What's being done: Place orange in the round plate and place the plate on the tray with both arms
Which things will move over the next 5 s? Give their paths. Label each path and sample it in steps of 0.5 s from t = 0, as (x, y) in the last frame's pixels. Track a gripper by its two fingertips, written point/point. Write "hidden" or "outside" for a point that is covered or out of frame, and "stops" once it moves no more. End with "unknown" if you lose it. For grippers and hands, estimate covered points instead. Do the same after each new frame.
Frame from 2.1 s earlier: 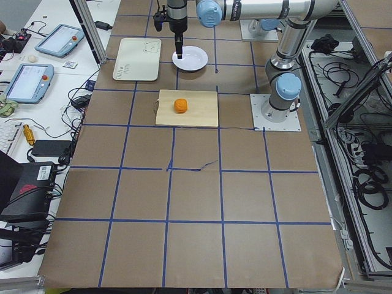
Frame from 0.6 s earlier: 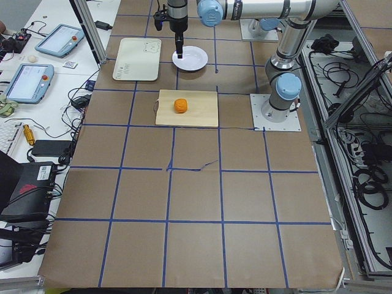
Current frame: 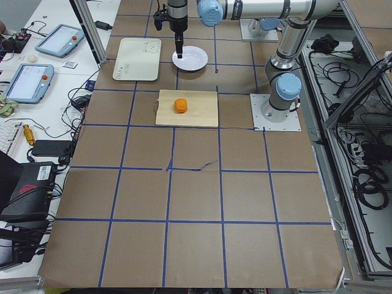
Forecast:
orange: (181, 105) (181, 105) (181, 105) (181, 105) (181, 105) (181, 105) (181, 104) (182, 95) (184, 75) (186, 56) (187, 51)
robot's left gripper: (180, 58)/(180, 46) (180, 59)/(180, 46) (179, 68)/(179, 56) (181, 95)/(179, 83) (179, 105)/(177, 92) (179, 109)/(178, 96) (180, 111)/(179, 100) (175, 104)/(173, 94) (171, 74)/(167, 64) (184, 56)/(180, 47) (190, 55)/(186, 46)

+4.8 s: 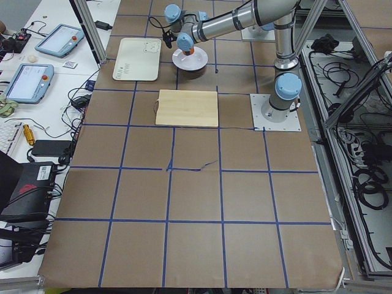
orange: (188, 50) (186, 53) (184, 56) (185, 57) (185, 58) (185, 58) (184, 59) (184, 59) (184, 59) (180, 58) (174, 57)
white round plate: (190, 58) (190, 58) (190, 58) (190, 58) (190, 58) (190, 58) (190, 58) (190, 58) (190, 58) (186, 56) (179, 53)
robot's left gripper: (189, 55)/(185, 46) (187, 53)/(182, 41) (176, 58)/(173, 45) (170, 61)/(167, 48) (174, 66)/(173, 54) (176, 63)/(175, 51) (176, 63)/(175, 50) (176, 61)/(175, 48) (176, 62)/(176, 49) (179, 65)/(178, 52) (179, 64)/(179, 52)
robot's right gripper: outside outside outside (180, 25)/(181, 19) (186, 42)/(188, 37) (188, 49)/(192, 46) (190, 53)/(194, 50) (192, 57)/(196, 54) (194, 58)/(196, 56) (191, 55)/(192, 55) (184, 49)/(185, 49)

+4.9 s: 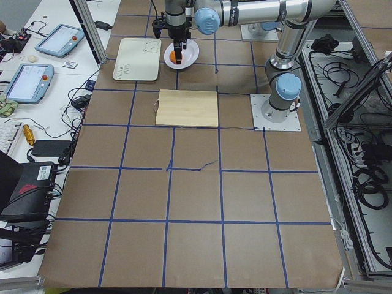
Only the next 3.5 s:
orange: (176, 58) (155, 47) (134, 45) (134, 51) (134, 57) (135, 56) stops
white round plate: (181, 54) (161, 44) (141, 43) (140, 49) (140, 55) stops
robot's right gripper: (186, 50)/(186, 50) (169, 38)/(169, 38) (146, 40)/(147, 40) (145, 46)/(145, 46) (142, 45)/(145, 45) (141, 24)/(146, 20) outside outside

